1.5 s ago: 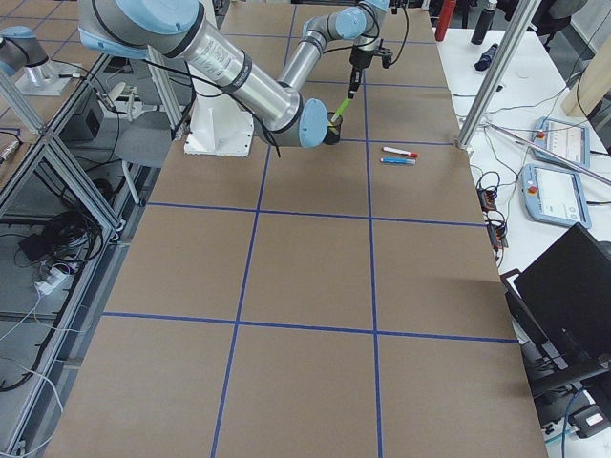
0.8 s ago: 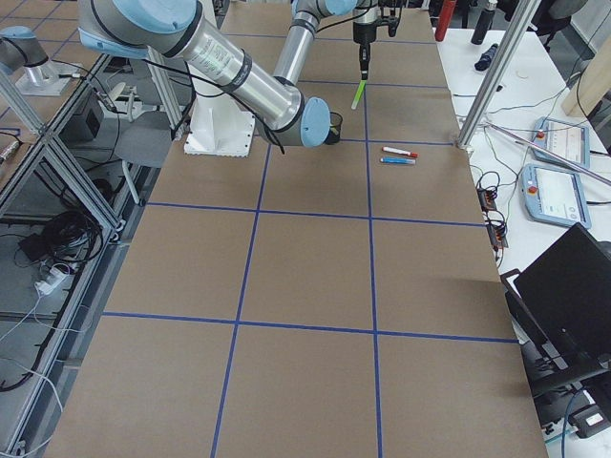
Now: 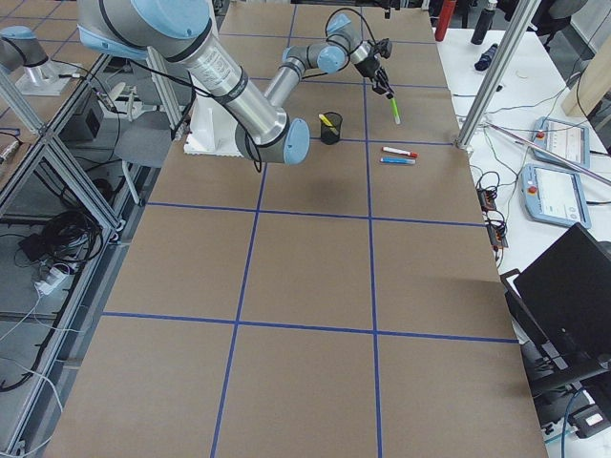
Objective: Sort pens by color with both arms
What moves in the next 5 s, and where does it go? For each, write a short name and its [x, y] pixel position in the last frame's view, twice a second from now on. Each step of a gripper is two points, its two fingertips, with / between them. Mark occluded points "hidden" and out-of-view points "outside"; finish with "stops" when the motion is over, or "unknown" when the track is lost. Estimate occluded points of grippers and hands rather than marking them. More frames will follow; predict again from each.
green highlighter pen: [395, 110] [404, 119] [412, 128] [402, 134] [396, 138] stops
robot's left gripper: [396, 12]/[387, 20] [396, 12]/[387, 20] [396, 13]/[387, 21] [396, 13]/[387, 21] [396, 13]/[387, 21] [393, 12]/[386, 20] [383, 26]/[377, 33] [366, 44]/[364, 54] [345, 72]/[344, 85] [325, 94]/[325, 109] [322, 105]/[322, 115]
robot's right gripper: [391, 95]/[391, 97] [401, 109]/[401, 111] [406, 116]/[406, 119] [402, 116]/[401, 120] [401, 104]/[398, 117] [408, 94]/[407, 110] [416, 95]/[415, 112] [417, 107]/[418, 125] [410, 127]/[416, 147] [405, 139]/[415, 159] [404, 140]/[414, 159]

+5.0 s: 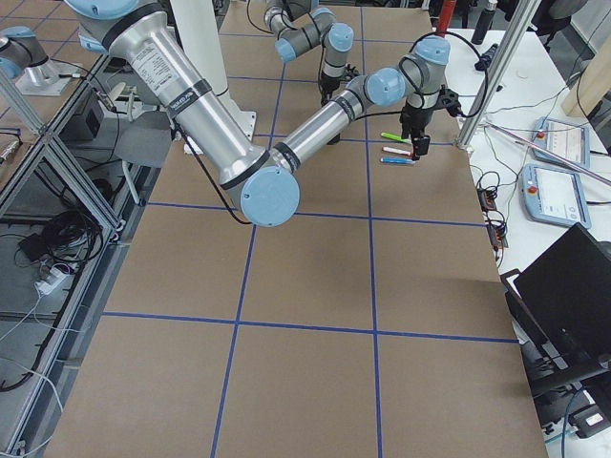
robot's left gripper: [322, 105]/[322, 116] [322, 110]/[322, 119] [318, 113]/[318, 121] [318, 116]/[318, 123] [319, 120]/[319, 124] [320, 119]/[320, 123] [323, 117]/[323, 122] stops

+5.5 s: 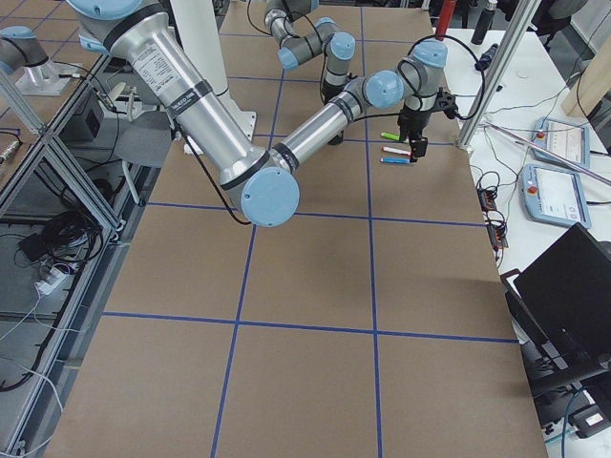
robot's left gripper: [324, 118]/[324, 122] [325, 117]/[325, 120] [328, 108]/[328, 111] [331, 89]/[331, 92] [341, 82]/[341, 84] [358, 92]/[358, 94] [382, 114]/[382, 116] [389, 120]/[389, 122] [390, 120]/[389, 125] [389, 113]/[387, 124] [388, 91]/[385, 103]
robot's right gripper: [402, 142]/[412, 161] [402, 142]/[412, 161] [402, 141]/[412, 161] [402, 141]/[413, 161] [402, 142]/[412, 161] [401, 143]/[410, 163] [400, 144]/[410, 163] [400, 145]/[410, 164] [400, 145]/[410, 165] [400, 149]/[410, 169] [401, 180]/[413, 201]

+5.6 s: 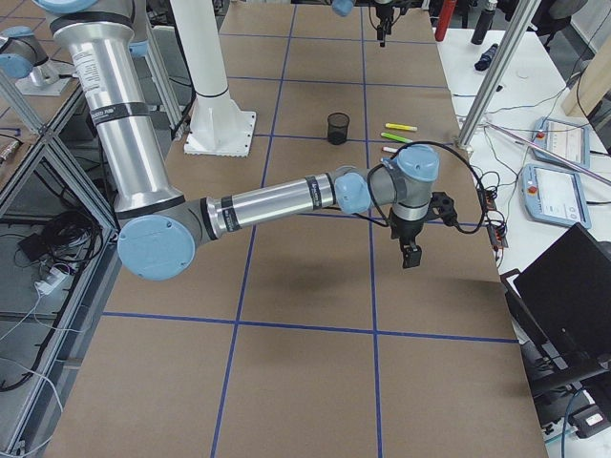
robot's left gripper: [388, 36]/[382, 47] outside/[378, 10] outside/[364, 1] outside outside stops
robot's right gripper: [395, 240]/[406, 267] [369, 293]/[376, 326] [338, 326]/[339, 363] [333, 328]/[333, 365] [333, 332]/[333, 368] [339, 323]/[341, 359] [340, 309]/[342, 345] [341, 309]/[343, 345] [342, 306]/[344, 342] stops

